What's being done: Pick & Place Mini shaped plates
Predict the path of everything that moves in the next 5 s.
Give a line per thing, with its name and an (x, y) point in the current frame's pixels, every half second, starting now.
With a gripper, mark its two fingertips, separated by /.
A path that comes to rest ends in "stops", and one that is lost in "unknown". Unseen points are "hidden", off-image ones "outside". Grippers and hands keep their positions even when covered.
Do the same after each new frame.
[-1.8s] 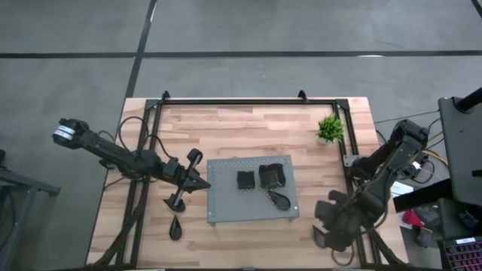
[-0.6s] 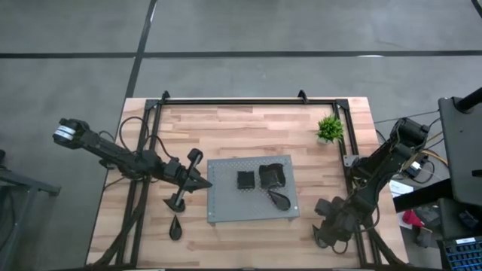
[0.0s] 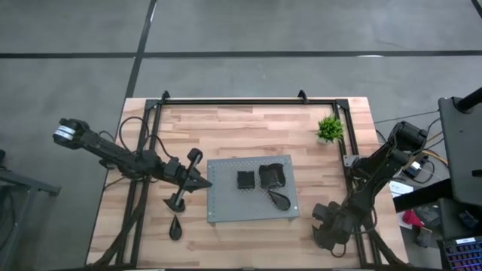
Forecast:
black teardrop mini plate: (319, 236) (319, 236) (319, 237) (320, 237) (316, 230) (304, 218) (291, 205) (281, 201) stops
robot's left gripper: (211, 185)/(211, 185) (212, 185)/(212, 185) (212, 184)/(212, 184) (212, 184)/(212, 184) (212, 184)/(212, 184) (212, 184)/(212, 184) (212, 184)/(212, 184) (212, 184)/(212, 184) (212, 184)/(212, 184) (212, 184)/(212, 184) (206, 201)/(206, 201)
robot's right gripper: (319, 234)/(320, 231) (321, 235)/(322, 233) (321, 233)/(321, 233) (322, 234)/(322, 234) (315, 230)/(315, 230) (302, 212)/(302, 212) (290, 198)/(290, 198) (282, 197)/(282, 197) (281, 194)/(281, 194) (281, 196)/(281, 191) (288, 206)/(287, 200)

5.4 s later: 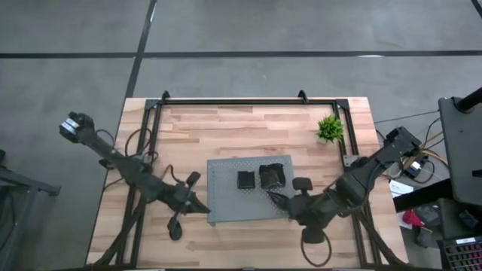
robot's left gripper: (210, 212)/(210, 212) (196, 216)/(196, 216) (201, 214)/(201, 214) (197, 207)/(197, 208) (183, 200)/(183, 204) (176, 196)/(176, 199) (174, 196)/(174, 199) (176, 199)/(176, 199) (179, 198)/(179, 198) (179, 194)/(179, 200) (177, 196)/(177, 202)

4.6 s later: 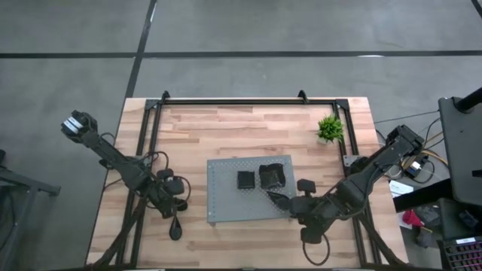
black teardrop mini plate: (177, 205) (177, 205) (177, 205) (177, 207) (178, 210) (196, 217) (212, 222) (225, 230) (232, 233) (235, 234) (239, 232)
robot's left gripper: (179, 194)/(179, 200) (177, 196)/(177, 202) (177, 199)/(177, 200) (175, 205)/(175, 205) (177, 205)/(177, 205) (198, 213)/(198, 213) (212, 219)/(212, 219) (224, 225)/(224, 225) (232, 228)/(232, 228) stops
robot's right gripper: (291, 217)/(291, 213) (292, 219)/(292, 214) (293, 221)/(293, 217) (294, 221)/(294, 218) (287, 227)/(286, 223) (271, 232)/(270, 229) (256, 233)/(255, 230) (247, 242)/(243, 236) (246, 242)/(243, 238) (245, 241)/(243, 238) (244, 238)/(244, 238)

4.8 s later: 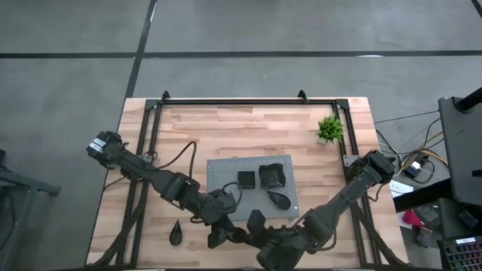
black teardrop mini plate: (236, 234) (243, 229) (250, 224) (262, 210) (277, 203) (282, 201) (280, 201) (279, 199) stops
robot's left gripper: (234, 230)/(234, 230) (239, 225)/(239, 228) (246, 217)/(245, 224) (240, 232)/(236, 239) (239, 239)/(235, 245) (237, 241)/(233, 248) (237, 242)/(232, 248) (235, 244)/(231, 250) (226, 250)/(223, 255) (187, 247)/(188, 252) (174, 227)/(177, 231)
robot's right gripper: (244, 239)/(243, 238) (246, 235)/(246, 235) (252, 230)/(252, 230) (267, 218)/(267, 218) (285, 213)/(285, 213) (290, 215)/(289, 215) (288, 211)/(288, 211) (285, 210)/(284, 207) (285, 219)/(284, 214) (287, 225)/(286, 222) (288, 227)/(287, 222)

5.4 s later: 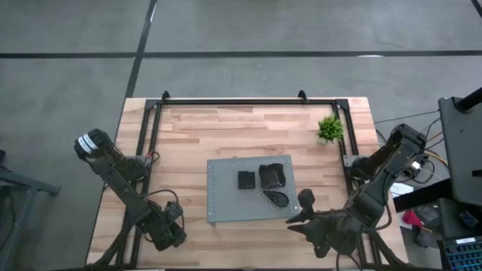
black teardrop mini plate: (175, 234) (175, 234) (175, 234) (176, 234) (181, 234) (200, 217) (221, 188) (234, 185) (251, 189) stops
robot's left gripper: (172, 228)/(175, 232) (172, 235)/(176, 239) (171, 230)/(174, 232) (175, 227)/(176, 227) (182, 226)/(182, 226) (204, 217)/(204, 217) (219, 185)/(219, 185) (230, 180)/(230, 180) (250, 186)/(250, 186) (250, 184)/(250, 184) (253, 187)/(253, 187)
robot's right gripper: (288, 227)/(287, 223) (288, 227)/(287, 223) (288, 227)/(287, 223) (288, 227)/(287, 224) (287, 227)/(286, 225) (284, 223)/(283, 221) (271, 204)/(272, 199) (262, 185)/(265, 181) (258, 190)/(260, 186) stops

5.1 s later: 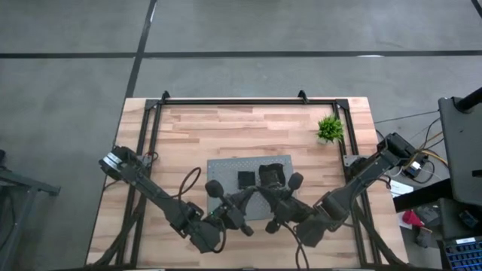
black teardrop mini plate: (255, 189) (261, 191) (273, 193) (275, 194) (276, 195) (277, 197) stops
robot's left gripper: (253, 187)/(253, 187) (254, 190)/(257, 193) (253, 192)/(258, 202) (263, 231)/(261, 243) (255, 235)/(252, 247) (238, 231)/(234, 244) (237, 232)/(234, 244) (237, 232)/(234, 244) (237, 231)/(234, 244) (235, 230)/(235, 231) (222, 205)/(222, 205)
robot's right gripper: (260, 189)/(260, 189) (261, 189)/(261, 189) (269, 190)/(269, 190) (286, 194)/(286, 194) (283, 191)/(283, 191) (278, 189)/(278, 189) (279, 190)/(279, 190) (280, 193)/(280, 192) (282, 195)/(281, 193) (283, 205)/(283, 205) (293, 224)/(293, 224)

